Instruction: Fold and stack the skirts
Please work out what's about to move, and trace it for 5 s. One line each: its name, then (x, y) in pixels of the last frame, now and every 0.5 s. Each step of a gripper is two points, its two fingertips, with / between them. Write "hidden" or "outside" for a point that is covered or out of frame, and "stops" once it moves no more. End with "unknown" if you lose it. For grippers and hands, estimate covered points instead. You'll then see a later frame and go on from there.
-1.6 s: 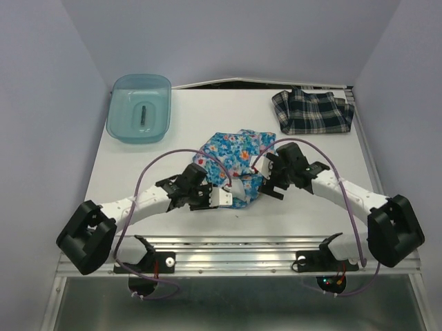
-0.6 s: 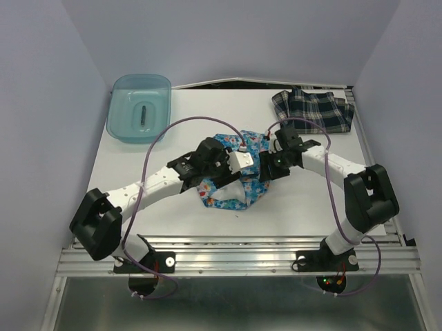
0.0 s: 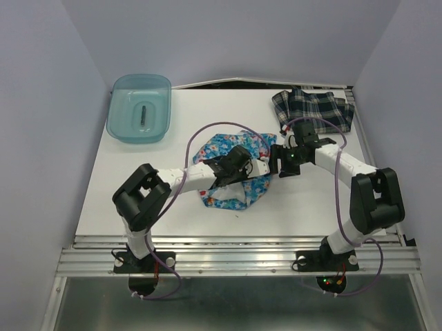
blue floral skirt: (233, 168) (229, 164) (225, 160) (224, 158) (224, 157) (224, 156) (223, 156) (222, 149) (223, 139) (225, 130) (225, 127)
robot's left gripper: (233, 165)/(235, 174) (222, 128)/(222, 128) (197, 138)/(197, 138) (196, 142)/(196, 142) (195, 141)/(195, 141) (190, 138)/(190, 138) (190, 140)/(190, 140) (194, 124)/(194, 124) (217, 97)/(217, 97) (222, 89)/(222, 89) (222, 85)/(222, 85)
robot's right gripper: (264, 175)/(278, 176) (265, 173)/(279, 173) (246, 172)/(255, 169) (227, 191)/(235, 185) (235, 185)/(237, 183) (249, 170)/(249, 170) (231, 162)/(241, 156) (222, 164)/(237, 157) (230, 163)/(248, 155) (225, 164)/(243, 156) (216, 164)/(233, 157)

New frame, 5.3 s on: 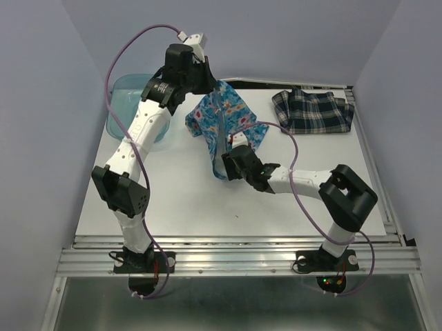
blue floral skirt: (225, 126) (220, 124) (233, 133) (233, 121) (227, 94) (237, 109) (238, 112) (232, 121) (232, 146) (233, 165) (233, 165)
robot's left gripper: (217, 83)/(217, 83) (194, 77)/(194, 77) (177, 108)/(177, 108) (172, 91)/(172, 91) (170, 83)/(170, 83) (176, 78)/(176, 78) (180, 53)/(180, 53) (178, 90)/(178, 90) (185, 164)/(185, 164) (190, 183)/(193, 198) (201, 127)/(206, 131)
robot's right gripper: (229, 167)/(243, 162) (259, 157)/(259, 157) (299, 109)/(299, 109) (295, 72)/(295, 72) (301, 66)/(301, 66) (301, 61)/(301, 61) (293, 50)/(293, 50) (284, 79)/(284, 79) (287, 163)/(287, 163) (282, 196)/(288, 176) (258, 142)/(264, 137)

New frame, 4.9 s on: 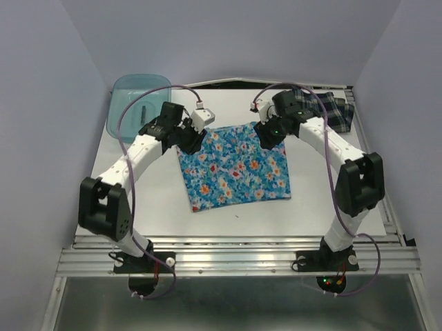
blue floral skirt: (233, 165) (233, 165) (233, 165) (234, 167) (235, 166) (234, 167) (231, 167) (230, 167) (225, 179) (218, 178) (213, 176)
robot's left gripper: (197, 143)/(202, 148) (209, 109)/(218, 115) (210, 128)/(213, 131) (208, 131)/(208, 131) (201, 113)/(208, 116) (212, 126)/(219, 130) (207, 131)/(207, 131) (190, 121)/(198, 125) (186, 163)/(192, 166) (208, 127)/(214, 131) (205, 125)/(212, 129)
robot's right gripper: (261, 147)/(268, 140) (246, 121)/(257, 114) (249, 129)/(255, 124) (253, 127)/(253, 127) (255, 122)/(255, 122) (252, 129)/(257, 125) (254, 128)/(268, 120) (264, 157)/(267, 154) (262, 184)/(264, 181) (240, 201)/(243, 196) (245, 172)/(249, 169)

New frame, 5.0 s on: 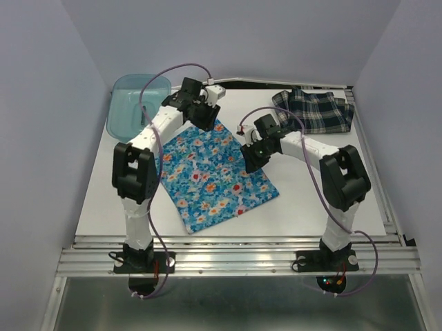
blue floral skirt: (213, 176) (215, 177) (220, 172) stops
robot's left gripper: (207, 125)/(214, 129) (190, 168)/(196, 171) (201, 151)/(206, 154) (194, 141)/(201, 147) (174, 187)/(177, 197) (174, 203)/(174, 214) (175, 199)/(175, 209) (174, 199)/(174, 210) (175, 204)/(175, 214) (179, 206)/(178, 211) (177, 204)/(177, 204)
robot's right gripper: (246, 172)/(250, 168) (256, 176)/(256, 176) (253, 181)/(254, 180) (239, 171)/(240, 171) (250, 183)/(255, 175) (265, 234)/(264, 223) (265, 225)/(265, 217) (261, 223)/(261, 211) (264, 221)/(265, 218) stops

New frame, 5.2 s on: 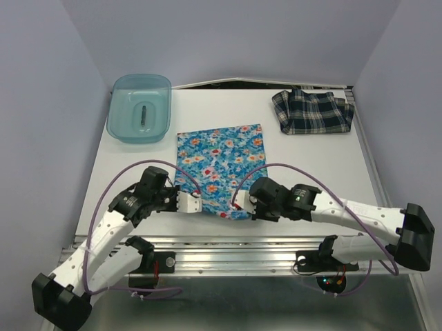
blue floral skirt: (221, 171) (222, 165) (223, 160) (224, 166) (232, 172) (229, 170) (227, 168) (227, 168) (227, 168) (232, 172) (242, 175)
robot's left gripper: (176, 197)/(176, 197) (181, 184)/(181, 184) (180, 179)/(180, 179) (175, 187)/(175, 187) (183, 178)/(183, 178) (180, 169)/(180, 169) (180, 161)/(184, 167) (178, 149)/(184, 156) (179, 164)/(179, 164) (193, 185)/(193, 185) (209, 168)/(213, 175)
robot's right gripper: (263, 210)/(263, 210) (261, 177)/(261, 177) (269, 160)/(269, 160) (276, 152)/(276, 152) (273, 137)/(273, 137) (260, 123)/(260, 123) (253, 139)/(257, 128) (256, 120)/(270, 104) (270, 170)/(280, 160) (273, 142)/(283, 133) (267, 126)/(279, 115)

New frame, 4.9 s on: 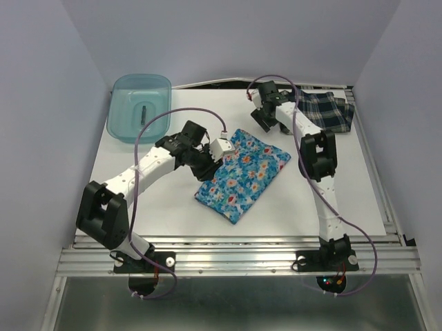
blue floral skirt: (242, 175) (242, 175) (240, 174) (231, 166) stops
robot's left gripper: (210, 173)/(213, 179) (203, 171)/(207, 178) (201, 173)/(202, 179) (189, 177)/(190, 178) (210, 198)/(210, 200) (201, 176)/(204, 190) (215, 185)/(217, 196) (215, 161)/(216, 161) (213, 162)/(213, 162) stops
robot's right gripper: (269, 128)/(280, 118) (255, 128)/(267, 118) (259, 157)/(271, 149) (241, 140)/(252, 128) (238, 127)/(250, 114) (239, 168)/(245, 161) (231, 176)/(236, 172) (238, 164)/(249, 153) (248, 198)/(256, 179) (241, 201)/(246, 180) (236, 202)/(240, 183)

